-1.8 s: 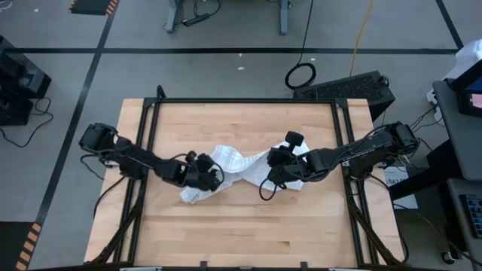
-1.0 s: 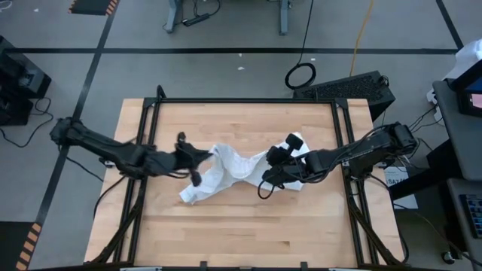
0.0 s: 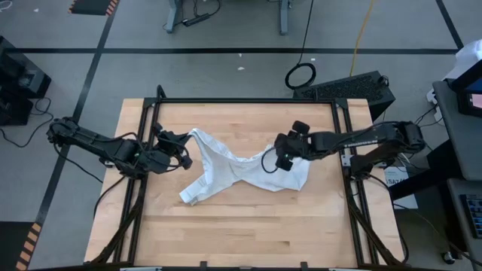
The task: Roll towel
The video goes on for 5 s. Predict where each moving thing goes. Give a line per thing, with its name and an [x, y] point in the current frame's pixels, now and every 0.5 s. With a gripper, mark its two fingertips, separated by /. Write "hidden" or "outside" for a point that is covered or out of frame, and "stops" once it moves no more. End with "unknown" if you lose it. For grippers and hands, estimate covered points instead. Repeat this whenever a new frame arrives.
white checked towel: [244, 168] [244, 168] [244, 164] [244, 149] [241, 151] [239, 152] [236, 155] [232, 157] [227, 160] stops
robot's left gripper: [192, 133]/[192, 133] [191, 133]/[191, 133] [198, 141]/[198, 141] [194, 140]/[194, 141] [191, 139]/[191, 139] [190, 139]/[190, 139] [190, 139]/[190, 140] [189, 136]/[190, 137] [188, 129]/[188, 130] [191, 132]/[191, 132] [192, 132]/[192, 132]
robot's right gripper: [279, 146]/[282, 139] [271, 147]/[272, 136] [264, 133]/[264, 132] [270, 93]/[271, 93] [274, 117]/[276, 114] [284, 139]/[288, 135] [295, 153]/[297, 151] [276, 187]/[277, 186] [291, 171]/[292, 170] [290, 178]/[294, 175] [282, 190]/[282, 190]

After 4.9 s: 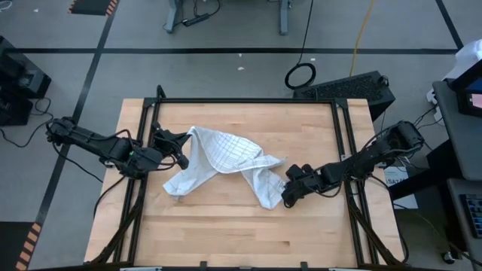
white checked towel: [227, 162] [227, 161] [227, 161] [227, 163] [227, 164] [230, 160] [230, 160] [230, 160] [238, 159] [240, 135] [244, 145]
robot's left gripper: [191, 133]/[192, 133] [194, 129]/[194, 129] [196, 129]/[196, 129] [196, 130]/[197, 131] [193, 124]/[193, 125] [185, 110]/[186, 110] [194, 112]/[195, 112] [195, 112]/[195, 112] [199, 115]/[199, 115] [167, 103]/[167, 103] [175, 121]/[175, 122]
robot's right gripper: [284, 187]/[285, 185] [283, 186]/[283, 186] [289, 189]/[295, 184] [285, 191]/[286, 190] [283, 193]/[283, 193] [297, 199]/[297, 198] [293, 203]/[296, 194] [287, 180]/[290, 170] [288, 146]/[288, 146] [311, 93]/[311, 93] [317, 105]/[317, 105]

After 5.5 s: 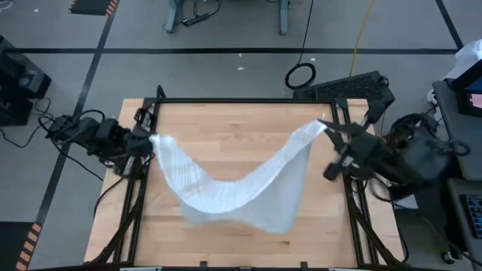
white checked towel: [240, 186] [234, 157] [233, 142] [234, 145] stops
robot's left gripper: [162, 135]/[162, 136] [169, 105]/[169, 106] [176, 116]/[176, 117] [180, 126]/[180, 126] [178, 128]/[181, 132] [183, 126]/[192, 136] [231, 135]/[236, 147] [259, 142]/[263, 155] [269, 142]/[272, 149] [267, 128]/[267, 128] [267, 126]/[267, 127]
robot's right gripper: [317, 120]/[317, 120] [301, 111]/[301, 111] [298, 118]/[298, 118] [291, 137]/[291, 137] [291, 138]/[291, 138] [288, 138]/[288, 138] [278, 137]/[278, 137] [277, 136]/[277, 136] [275, 136]/[275, 136] [287, 152]/[289, 149] [288, 165]/[288, 165]

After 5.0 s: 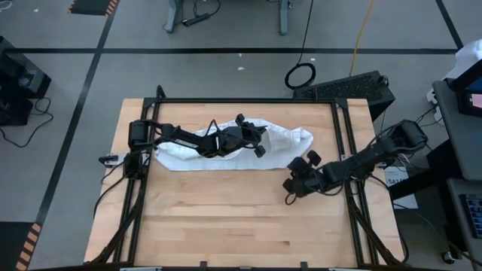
white checked towel: [234, 146] [234, 146] [236, 158] [236, 158] [236, 160] stops
robot's left gripper: [267, 126]/[267, 127] [267, 127]/[268, 127] [269, 133]/[269, 134] [270, 141]/[270, 142] [267, 143]/[267, 143] [266, 149]/[266, 149] [266, 150]/[266, 150] [266, 149]/[266, 149] [264, 148]/[264, 148] [262, 148]/[262, 148] [262, 158]/[262, 158]
robot's right gripper: [288, 165]/[288, 165] [291, 161]/[291, 161] [278, 188]/[278, 188] [296, 176]/[296, 176] [291, 193]/[291, 193] [303, 191]/[303, 191] [310, 187]/[313, 184] [292, 196]/[293, 194] [281, 200]/[282, 198] [300, 195]/[300, 194] [303, 195]/[304, 194]

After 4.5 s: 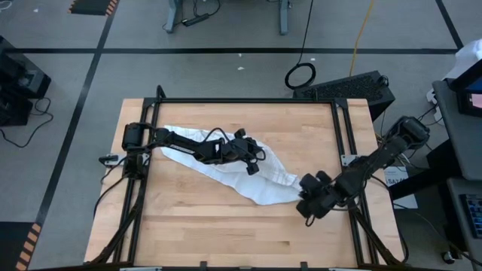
white checked towel: [234, 163] [234, 163] [229, 164] [226, 165] [225, 165] [224, 165] [224, 165] [224, 163] [225, 162] stops
robot's left gripper: [262, 148]/[262, 148] [262, 158]/[262, 158] [256, 169]/[256, 170] [257, 178]/[257, 178] [244, 198]/[244, 204] [248, 206]/[245, 213] [250, 205]/[249, 206] [251, 189]/[251, 189] [249, 174]/[249, 174] [251, 172]/[251, 172] [253, 169]/[254, 170]
robot's right gripper: [300, 195]/[300, 194] [303, 195]/[304, 194] [288, 205]/[289, 203] [274, 204]/[275, 202] [274, 197]/[275, 196] [273, 195]/[274, 194] [273, 195]/[274, 194] [278, 204]/[279, 203] [285, 213]/[286, 210] [278, 217]/[278, 211] [273, 200]/[274, 195]

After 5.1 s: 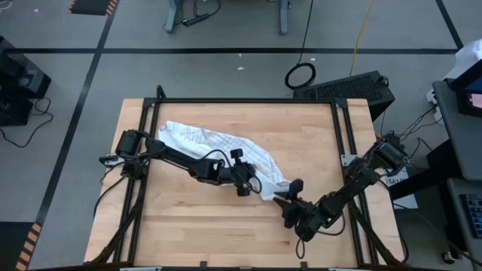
robot's left gripper: [255, 167]/[255, 169] [256, 161]/[257, 166] [256, 163]/[257, 168] [248, 179]/[248, 184] [246, 186]/[246, 192] [252, 189]/[252, 194] [251, 187]/[251, 192] [250, 188]/[250, 193] [251, 186]/[251, 191] [251, 179]/[252, 184] [249, 194]/[249, 199]
robot's right gripper: [273, 198]/[274, 193] [274, 197]/[274, 193] [272, 193]/[272, 193] [278, 189]/[278, 189] [288, 200]/[288, 200] [288, 196]/[288, 195] [298, 214]/[300, 210] [290, 216]/[293, 211] [280, 217]/[280, 217] [277, 215]/[277, 215] [280, 221]/[280, 220]

